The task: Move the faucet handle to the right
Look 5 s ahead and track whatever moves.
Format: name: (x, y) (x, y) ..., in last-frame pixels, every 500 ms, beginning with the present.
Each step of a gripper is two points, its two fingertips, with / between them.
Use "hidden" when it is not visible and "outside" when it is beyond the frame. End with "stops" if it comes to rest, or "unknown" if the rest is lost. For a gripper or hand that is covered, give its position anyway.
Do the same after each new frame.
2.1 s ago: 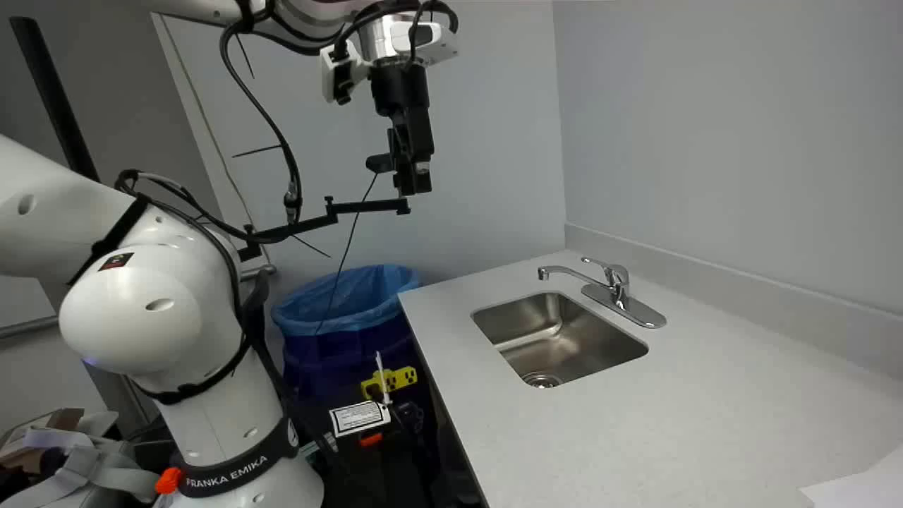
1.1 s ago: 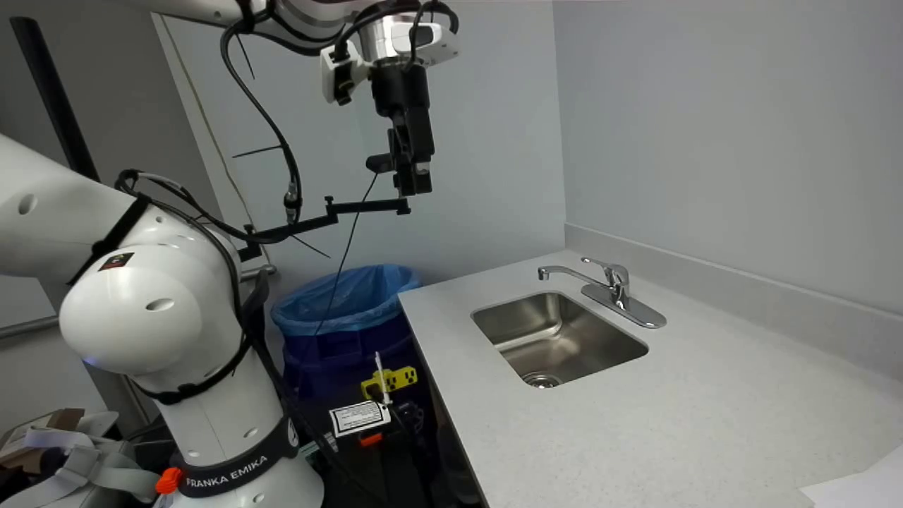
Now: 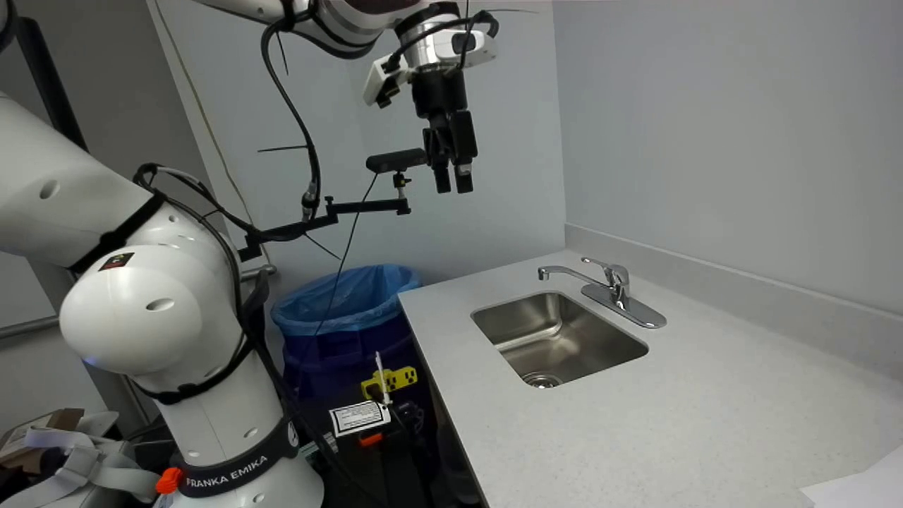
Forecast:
gripper: (467, 191)/(447, 192) (501, 181)/(477, 180) (511, 178)/(486, 176) (512, 179)/(486, 177) (528, 190)/(502, 186) (538, 201)/(513, 195) (541, 218)/(518, 209) (540, 233)/(518, 223) (544, 248)/(522, 238) (550, 254)/(528, 244) (547, 260)/(529, 251)

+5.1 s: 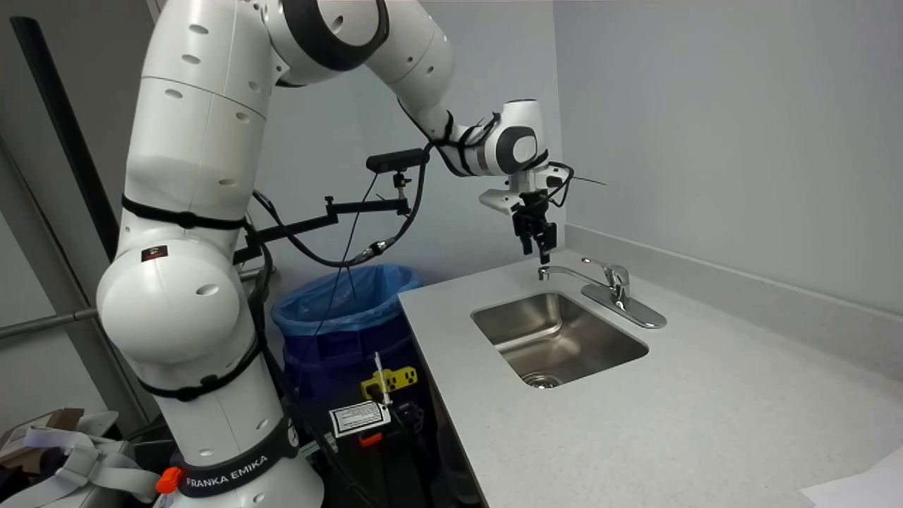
chrome faucet spout: (573, 275) (573, 275) (573, 275) (573, 275) (574, 276) (579, 278) (588, 282) (601, 285) (614, 288) (630, 288) (648, 284)
gripper: (546, 262)/(530, 253) (547, 264)/(542, 262) (553, 265)/(553, 265) (555, 273)/(555, 273) (556, 275)/(556, 275) (570, 277)/(570, 276) (578, 279)/(578, 279) (592, 282)/(592, 281) (602, 282)/(602, 282) (616, 284)/(616, 283) (639, 282)/(638, 282)

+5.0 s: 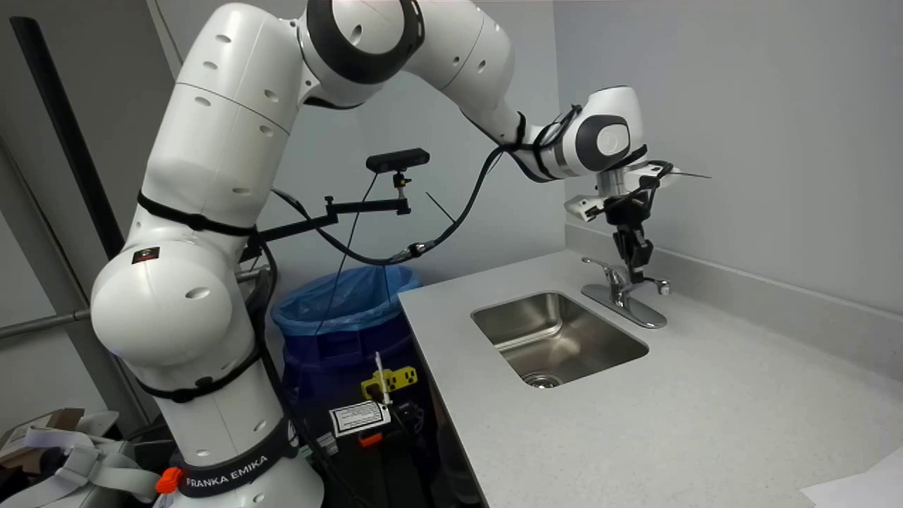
gripper: (639, 282)/(638, 282) (659, 274)/(659, 274) (676, 267)/(676, 267) (662, 241)/(662, 241) (626, 249)/(625, 249) (602, 263)/(602, 263) (582, 271)/(582, 271) (575, 268)/(575, 268) (569, 250)/(569, 249) (568, 232)/(568, 232) (571, 224)/(562, 219)

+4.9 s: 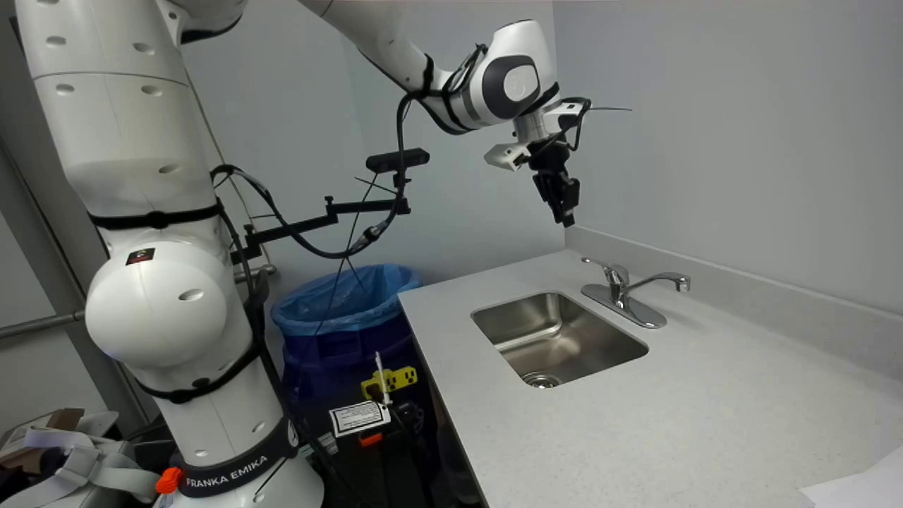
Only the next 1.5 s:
gripper: (570, 225)/(563, 221) (576, 215)/(557, 206) stops

